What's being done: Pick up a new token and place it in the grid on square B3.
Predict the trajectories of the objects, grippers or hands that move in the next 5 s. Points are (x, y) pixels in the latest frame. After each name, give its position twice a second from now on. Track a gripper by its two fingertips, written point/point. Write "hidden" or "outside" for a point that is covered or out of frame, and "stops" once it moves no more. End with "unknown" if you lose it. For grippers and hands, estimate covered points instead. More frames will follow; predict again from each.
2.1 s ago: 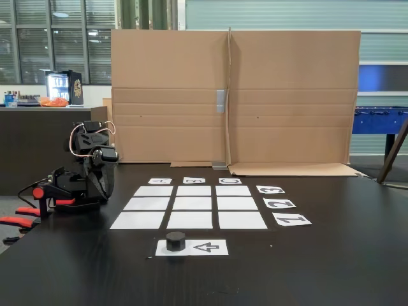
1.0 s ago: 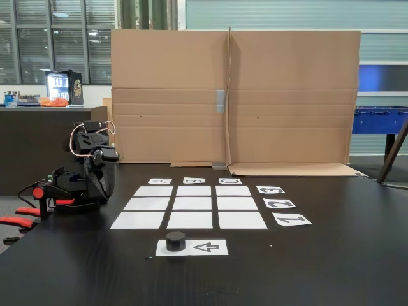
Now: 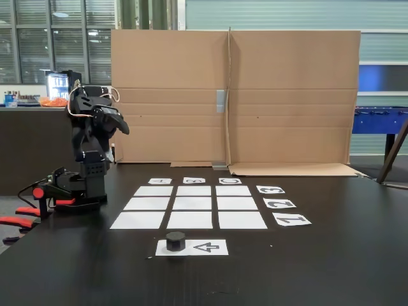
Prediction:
black cylindrical token: (176, 241) (176, 241) (176, 241) (176, 241) (176, 241) (176, 241) (174, 240) (170, 239) (168, 222) (171, 188) (192, 185)
black robot gripper: (113, 162)/(127, 134) (115, 168)/(135, 141) (124, 181)/(149, 162) (145, 196)/(175, 187) (156, 210)/(189, 207) (159, 225)/(191, 227) (159, 236)/(188, 243) (161, 242)/(179, 246) (162, 227)/(177, 229) (165, 193)/(180, 193) (184, 188)/(200, 188)

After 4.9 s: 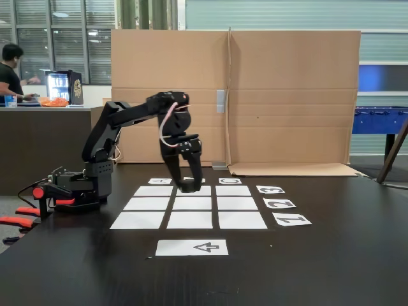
black cylindrical token: (188, 186) (206, 178) (206, 171) (200, 175) (197, 185) (197, 186) (209, 186) stops
black robot gripper: (181, 189)/(197, 190) (198, 180)/(214, 181) (199, 173)/(214, 173) (194, 178)/(207, 178) (190, 187)/(205, 188) (190, 188)/(209, 189) (189, 190)/(218, 187) (200, 169)/(231, 160) (208, 165)/(240, 151) (201, 161)/(236, 142) (174, 165)/(211, 143)

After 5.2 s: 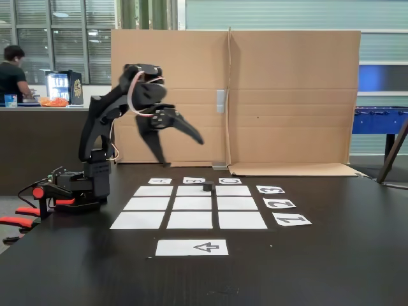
black robot gripper: (165, 166)/(203, 143) (131, 170)/(163, 143) (116, 183)/(144, 156) (110, 197)/(129, 180) (106, 202)/(111, 198) (98, 202)/(101, 201) stops

